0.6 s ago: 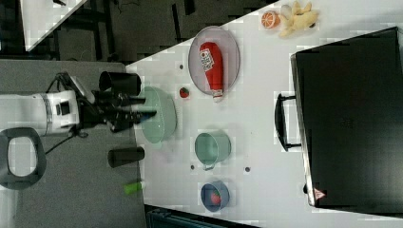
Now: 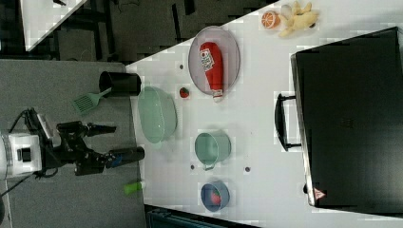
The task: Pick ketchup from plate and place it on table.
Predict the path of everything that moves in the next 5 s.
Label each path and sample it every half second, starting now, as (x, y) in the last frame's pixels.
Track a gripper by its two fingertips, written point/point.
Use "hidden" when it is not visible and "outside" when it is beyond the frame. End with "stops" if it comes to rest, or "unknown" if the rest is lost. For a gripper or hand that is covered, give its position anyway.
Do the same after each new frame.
red ketchup bottle: (213, 68) (213, 68) (213, 68) (213, 68) (213, 68) (213, 68) (213, 68) (201, 66) (188, 63) (177, 66) (168, 77)
black robot gripper: (122, 159)/(116, 129) (154, 138)/(147, 120) (186, 116)/(177, 111) (201, 100)/(193, 98) (211, 85)/(204, 83) (220, 73)/(213, 72) (221, 72)/(214, 70) (210, 72)/(203, 70) (199, 72)/(191, 70) (188, 77)/(180, 75) (180, 91)/(171, 89)

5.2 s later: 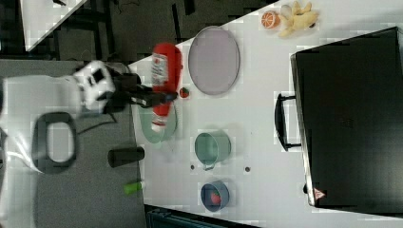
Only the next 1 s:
red ketchup bottle: (165, 82) (191, 103) (217, 124)
black robot gripper: (176, 96)/(167, 94) (201, 117)/(192, 114) (225, 137)/(216, 133)

